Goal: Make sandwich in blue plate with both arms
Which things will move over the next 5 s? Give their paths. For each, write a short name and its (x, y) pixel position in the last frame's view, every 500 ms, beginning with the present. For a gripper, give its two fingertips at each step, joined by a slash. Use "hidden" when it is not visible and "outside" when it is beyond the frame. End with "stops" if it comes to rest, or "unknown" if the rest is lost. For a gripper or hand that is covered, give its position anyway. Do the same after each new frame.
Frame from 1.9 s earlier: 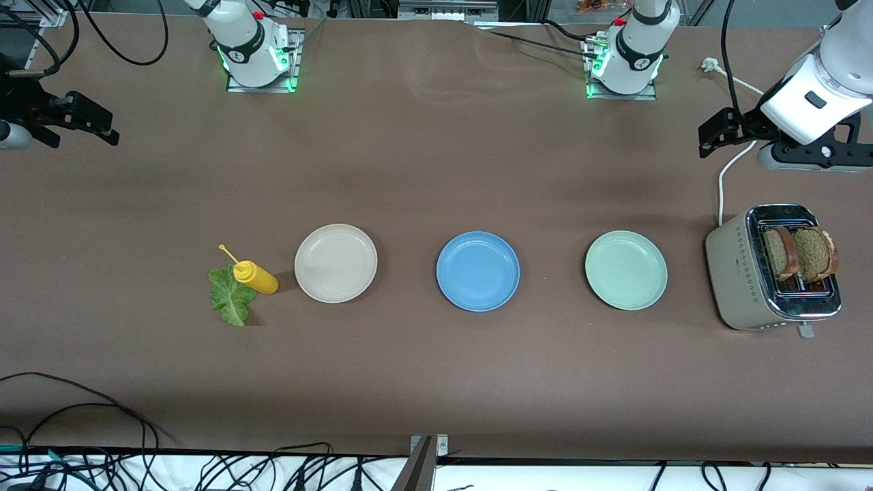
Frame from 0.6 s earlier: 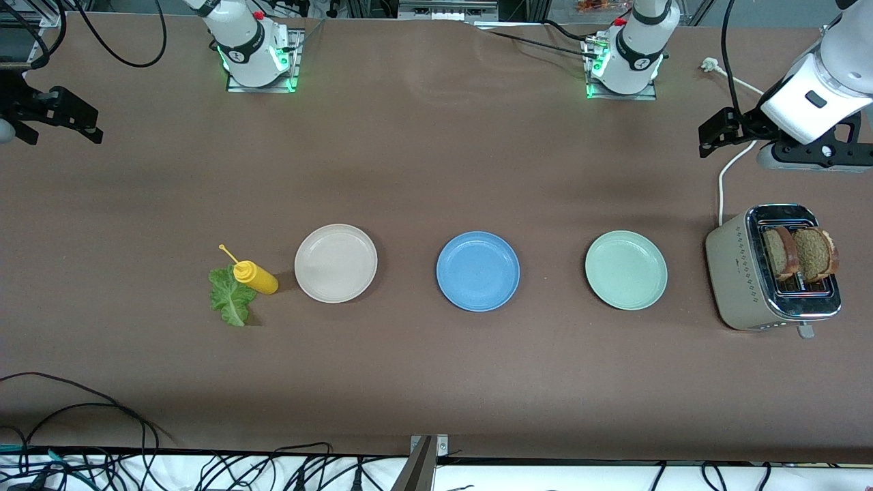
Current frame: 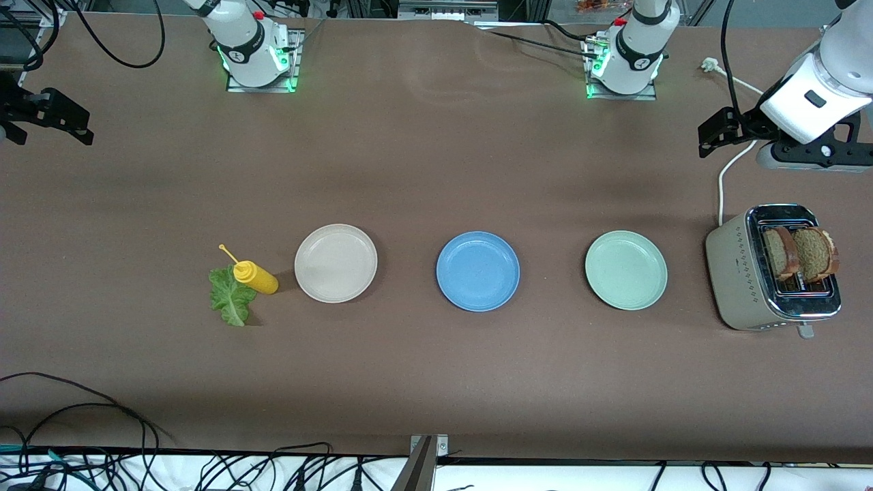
robot's right gripper: (25, 139)/(88, 140) (25, 139)/(88, 140) (25, 139)/(88, 140) (25, 141)/(88, 141) (25, 141)/(88, 142) (25, 141)/(88, 142) (27, 143)/(89, 143) (29, 144)/(90, 145) (31, 145)/(92, 146) (40, 144)/(99, 144) (59, 146)/(114, 143)

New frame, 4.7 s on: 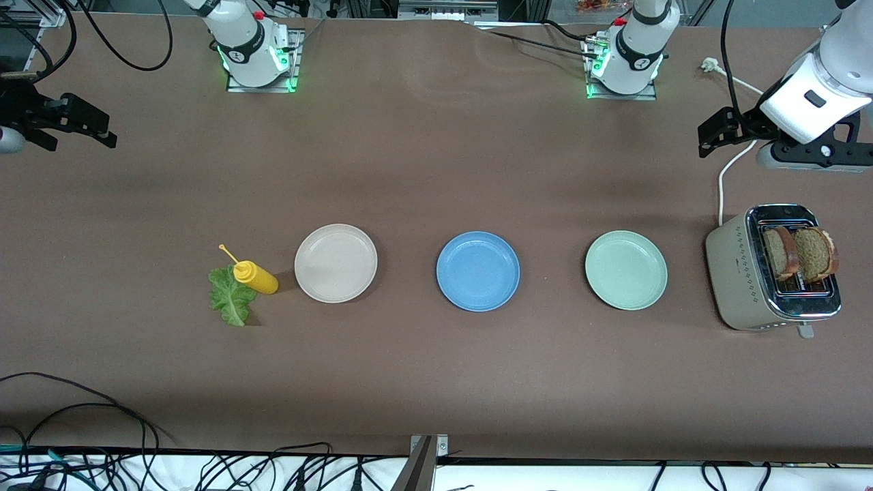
robot's left gripper: (703, 151)/(759, 155) (703, 151)/(759, 155) (703, 151)/(759, 155) (703, 151)/(759, 155) (703, 151)/(759, 154) (703, 151)/(759, 154) (703, 151)/(760, 154) (729, 164)/(787, 164) (758, 171)/(819, 176) (791, 235)/(848, 237) (779, 261)/(831, 265)

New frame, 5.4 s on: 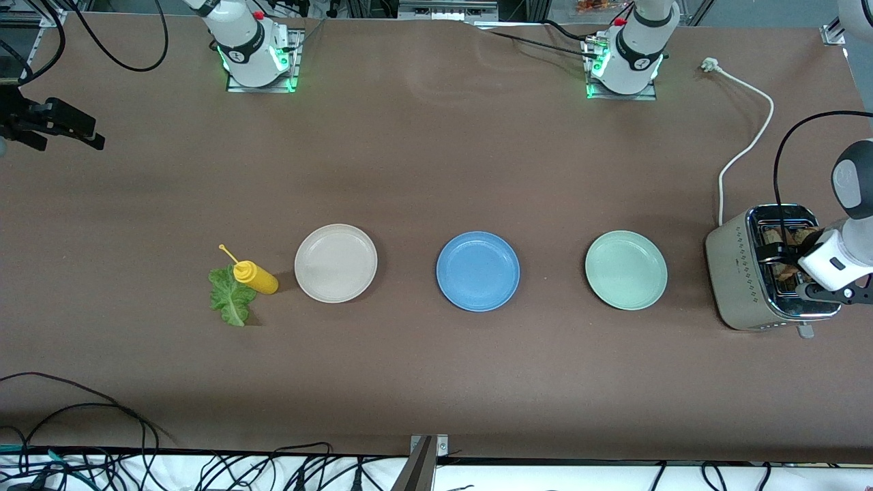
bread slice: (773, 256) (774, 255) (786, 239) (798, 222) (738, 218) (640, 219) (544, 225) (484, 252) (476, 262) (479, 266) (483, 270)
robot's left gripper: (762, 260)/(809, 264) (775, 257)/(789, 258) (788, 249)/(795, 249) (825, 219)/(831, 220) (754, 210)/(759, 212) (653, 210)/(657, 213) (557, 226)/(560, 228) (493, 253)/(496, 255) (484, 263)/(487, 265) (486, 263)/(507, 273) (533, 263)/(563, 280)
robot's right gripper: (46, 145)/(100, 144) (55, 150)/(107, 150) (42, 150)/(97, 150) (33, 150)/(90, 150) (32, 158)/(89, 159) (34, 159)/(90, 160) (34, 159)/(90, 160) (34, 159)/(90, 160) (37, 161)/(92, 163) (38, 162)/(93, 163) (42, 167)/(97, 167)

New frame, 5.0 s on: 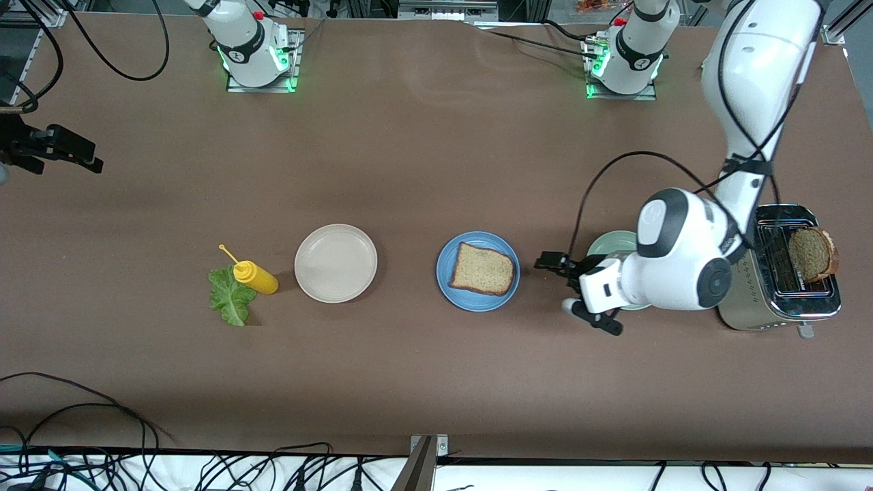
green lettuce leaf: (232, 295) (232, 295) (232, 295) (232, 295) (232, 295) (232, 295) (232, 295) (232, 295) (232, 295) (230, 294) (214, 290)
robot's left gripper: (535, 263)/(565, 280) (629, 264)/(667, 281) (690, 217)/(742, 238) (719, 185)/(776, 202) (718, 157)/(775, 173) (726, 144)/(783, 159) stops
robot's right gripper: (42, 168)/(97, 167) (58, 180)/(110, 178) (79, 212)/(127, 210) (102, 251)/(149, 248) (134, 290)/(178, 286) (153, 311)/(195, 307) (184, 316)/(222, 310) (198, 320)/(236, 313) (204, 321)/(241, 314) (214, 324)/(240, 318) (221, 320)/(224, 319)

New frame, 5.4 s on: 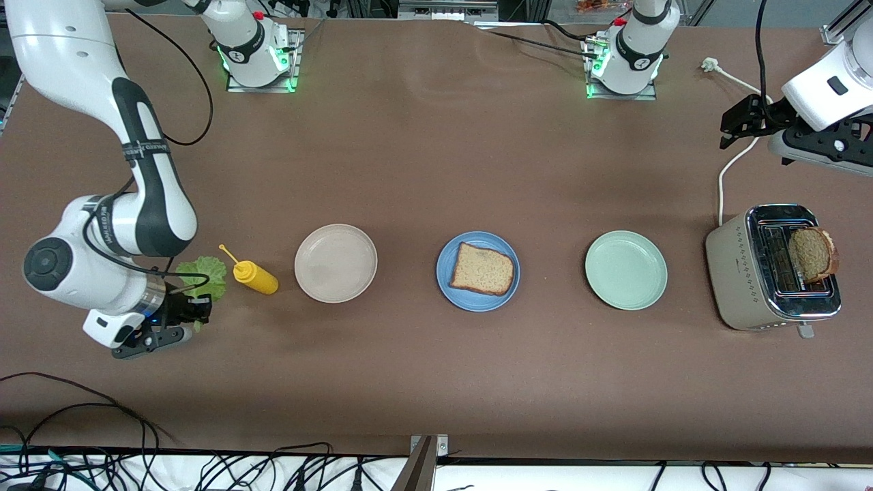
green lettuce leaf: (202, 286) (199, 271) (235, 254) (311, 239) (389, 236) (443, 248) (483, 257) (486, 261) stops
robot's right gripper: (202, 320)/(205, 319) (197, 309)/(200, 308) (228, 292)/(231, 291) (302, 276)/(305, 276) (371, 272)/(373, 273) (437, 278)/(439, 280) (457, 283)/(459, 285) (467, 282)/(468, 284) (464, 283)/(468, 288) (450, 276)/(472, 296) (436, 267)/(464, 288)

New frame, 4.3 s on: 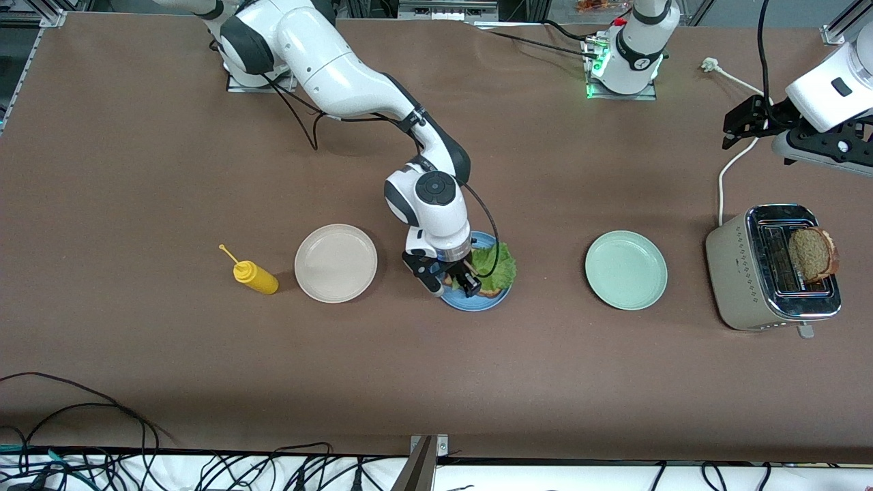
robot's right gripper: (457, 281)/(469, 295) (444, 271)/(470, 293) (426, 263)/(458, 281) (375, 268)/(416, 277) (283, 288)/(330, 285) (202, 293)/(249, 275) (167, 292)/(205, 260) (161, 289)/(182, 249) (184, 296)/(194, 253) (202, 301)/(209, 261) (222, 302)/(228, 266)

